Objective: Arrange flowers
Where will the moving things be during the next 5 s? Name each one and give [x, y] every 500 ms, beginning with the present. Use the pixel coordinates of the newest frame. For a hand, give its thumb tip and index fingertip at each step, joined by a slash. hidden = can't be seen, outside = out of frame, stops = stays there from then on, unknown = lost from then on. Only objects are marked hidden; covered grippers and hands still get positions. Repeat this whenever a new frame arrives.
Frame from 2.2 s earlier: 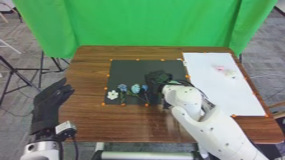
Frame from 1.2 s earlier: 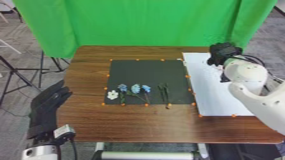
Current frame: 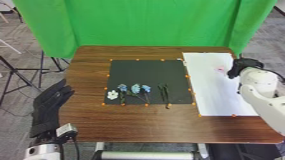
white carnation flower: [230, 74] [230, 74] hidden hidden hidden [170, 72] [166, 76] [161, 78] [163, 80] stops
right hand: [232, 77]/[228, 74] [232, 80]/[228, 77] [232, 80]/[229, 77] [223, 79]/[220, 76] [200, 76]/[198, 73] [177, 73]/[175, 70] [164, 76]/[162, 73] [159, 79]/[156, 75] [161, 80]/[158, 77] [162, 76]/[156, 73] [170, 73]/[163, 71]

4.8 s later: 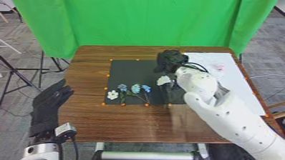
pink flower: [219, 68] hidden hidden hidden hidden hidden hidden hidden hidden [177, 91] [175, 92]
right hand: [162, 73]/[155, 71] [183, 72]/[176, 71] [204, 72]/[197, 71] [218, 72]/[212, 72] [220, 76]/[216, 74] [222, 78]/[220, 75] [213, 78]/[210, 76] [195, 81]/[192, 78] [182, 88]/[179, 84] [176, 91]/[173, 86] [174, 93]/[171, 89]

